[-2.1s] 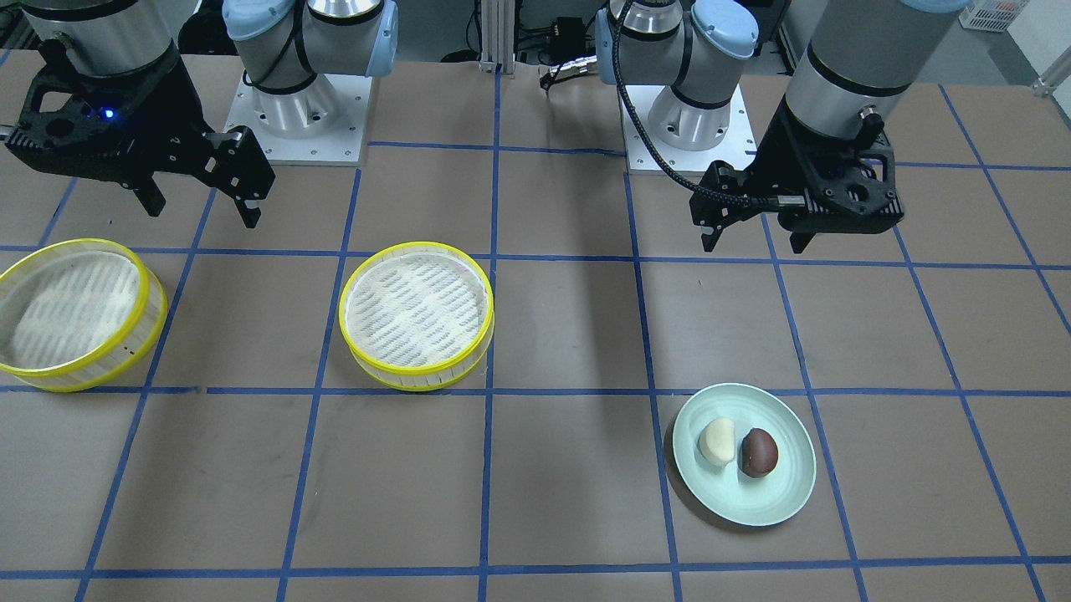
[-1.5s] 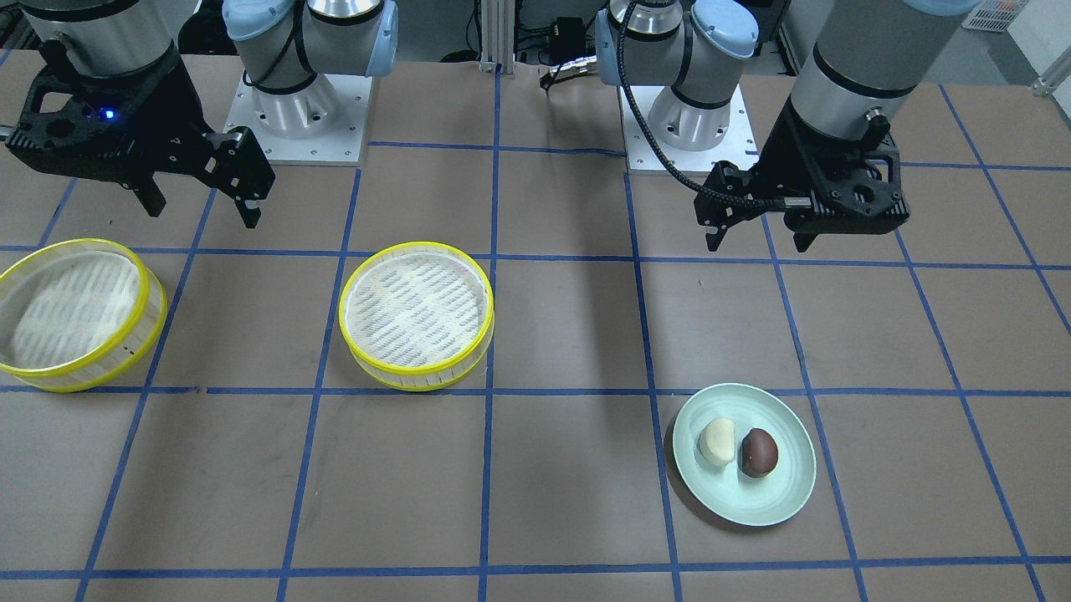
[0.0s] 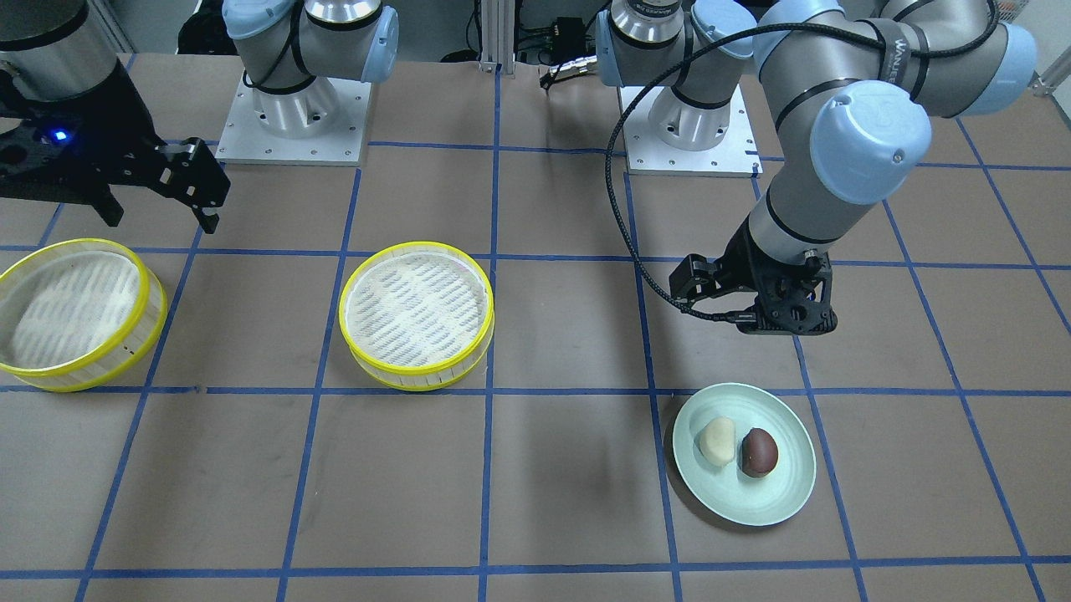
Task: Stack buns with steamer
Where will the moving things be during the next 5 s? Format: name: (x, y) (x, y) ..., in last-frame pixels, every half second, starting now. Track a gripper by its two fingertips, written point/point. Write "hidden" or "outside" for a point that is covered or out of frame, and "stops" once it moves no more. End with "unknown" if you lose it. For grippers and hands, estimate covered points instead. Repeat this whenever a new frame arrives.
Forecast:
yellow-rimmed steamer tray: (77, 314) (77, 314) (77, 314) (77, 314) (71, 315) (64, 316) (60, 314) (76, 295) (91, 277) (107, 273) (123, 279)
robot's left gripper: (754, 305)/(685, 305) (743, 378)/(678, 370) (730, 411)/(681, 404) (726, 425)/(688, 418) (717, 430)/(695, 426) (718, 431)/(714, 430) (688, 399)/(686, 399) (516, 321)/(513, 322) (444, 274)/(442, 274) (451, 272)/(448, 272) (467, 275)/(435, 277)
robot's right gripper: (213, 227)/(126, 221) (96, 227)/(6, 229) (34, 227)/outside outside (22, 315)/outside (9, 324)/outside outside outside outside (14, 273)/(7, 273) (36, 280)/(29, 280)

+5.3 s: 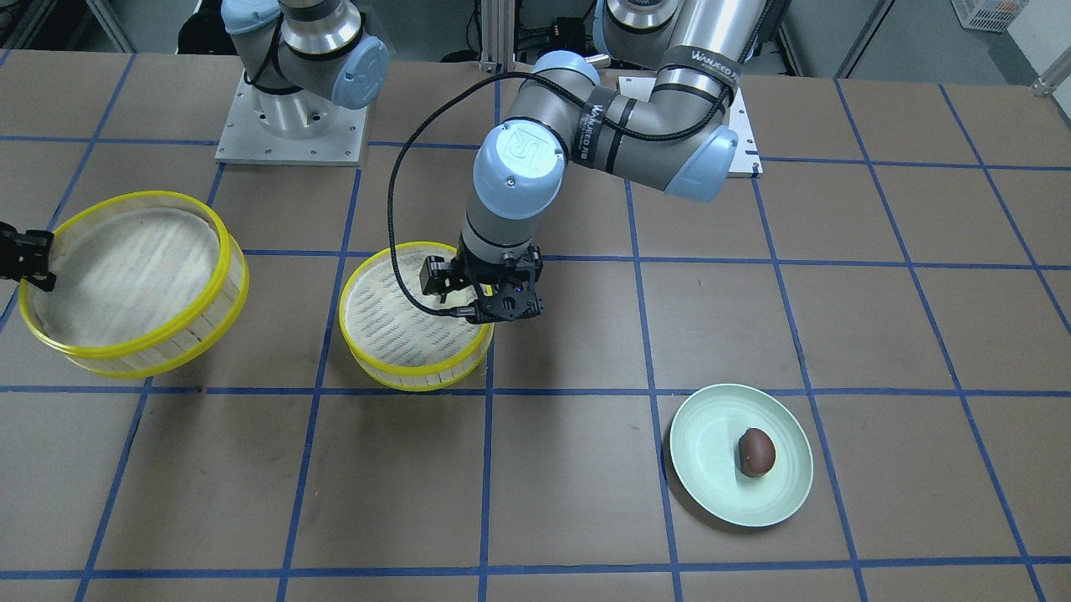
yellow-rimmed steamer tray: (134, 283) (228, 285) (322, 287) (399, 290) (403, 292) (408, 294) stops
brown bun: (758, 451) (758, 451) (758, 451) (758, 451) (758, 451) (758, 451) (758, 451) hidden hidden hidden (591, 343)
robot's left gripper: (501, 289)/(444, 296) (623, 344)/(557, 353) (757, 375)/(688, 379) (814, 400)/(746, 401) (807, 440)/(741, 439) (793, 458)/(729, 446) (777, 457)/(728, 446) (774, 458)/(756, 455) (785, 446)/(774, 445) (739, 401)/(731, 401) (588, 342)/(581, 343)
robot's right gripper: (52, 284)/(45, 284) (125, 289)/(119, 289) (257, 281)/(251, 280) (325, 282)/(320, 282) (336, 285)/(331, 285) (335, 293)/(330, 293) (340, 292)/(335, 292) (339, 290)/(333, 290) (348, 290)/(308, 289) (317, 255)/(232, 252) (300, 208)/(204, 204)

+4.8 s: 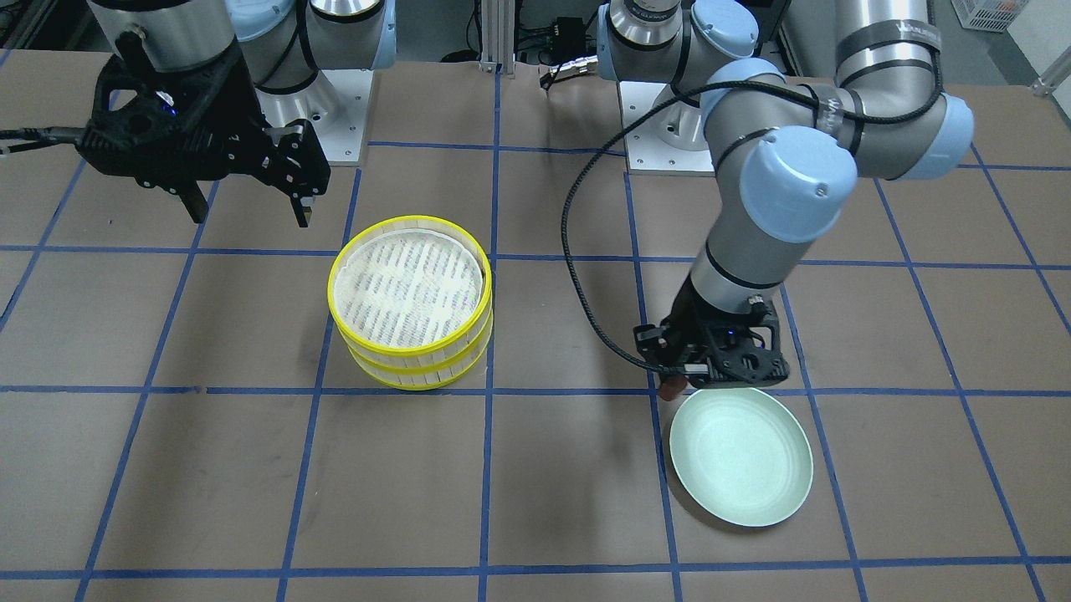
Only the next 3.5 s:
brown bun: (673, 381) (498, 299) (469, 278) (459, 265) (463, 270) stops
robot's left gripper: (669, 374)/(662, 375) (496, 296)/(489, 296) (440, 253)/(433, 253) (455, 259)/(444, 259) (488, 261)/(427, 262) (526, 278)/(458, 279) (661, 284)/(583, 286) (785, 263)/(702, 271)

